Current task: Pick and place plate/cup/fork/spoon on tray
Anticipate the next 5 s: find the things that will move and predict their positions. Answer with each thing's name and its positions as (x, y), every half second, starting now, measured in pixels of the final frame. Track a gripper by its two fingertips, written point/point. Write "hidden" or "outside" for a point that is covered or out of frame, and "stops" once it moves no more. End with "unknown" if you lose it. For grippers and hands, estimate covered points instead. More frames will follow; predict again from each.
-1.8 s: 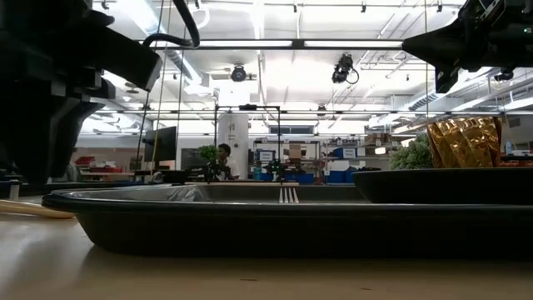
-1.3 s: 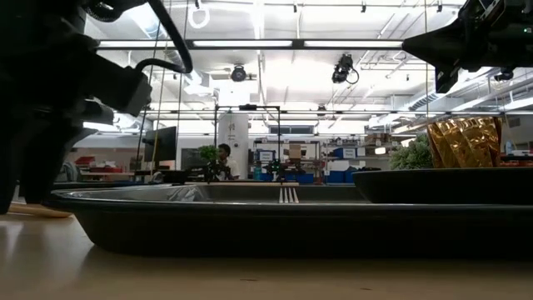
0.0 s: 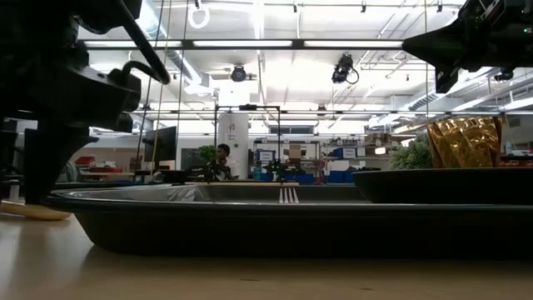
metal spoon with wooden handle: (20, 209) (13, 209) (27, 204) (30, 207) (32, 208) (32, 208) (33, 208) (33, 208) (38, 203) (97, 169) (213, 142)
left gripper: (0, 217)/(33, 208) (0, 218)/(31, 214) (0, 218)/(32, 217) (25, 190)/(55, 185) (12, 176)/(25, 169) (4, 180)/(11, 175) (11, 191)/(27, 193) (17, 202)/(44, 210) (9, 207)/(28, 214) (79, 170)/(96, 175) (206, 138)/(232, 146)

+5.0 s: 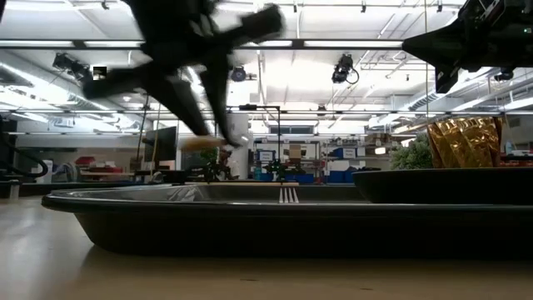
metal spoon with wooden handle: (213, 142) (220, 177) (221, 195) (218, 201) stops
left gripper: (206, 138)/(232, 146) (210, 179)/(235, 182) (205, 199)/(233, 198) (200, 187)/(229, 182) (257, 86)/(272, 84) (324, 67)/(330, 65) (330, 58)/(335, 56) (324, 46)/(328, 44) outside outside outside

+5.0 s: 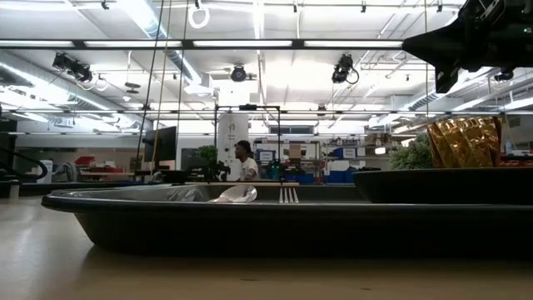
left gripper: outside (226, 24)/(226, 12) (182, 42)/(178, 28) (160, 52)/(160, 47) (153, 61)/(153, 56) (145, 70)/(145, 65) (142, 73)/(142, 68) (144, 68)/(144, 63) stops
right gripper: (402, 47)/(402, 43) (402, 47)/(402, 43) (402, 47)/(402, 43) (402, 47)/(402, 43) (402, 47)/(402, 43) (402, 47)/(402, 43) (402, 47)/(402, 43) (402, 47)/(402, 43) (402, 50)/(402, 43) (413, 94)/(414, 89) (417, 89)/(417, 85)

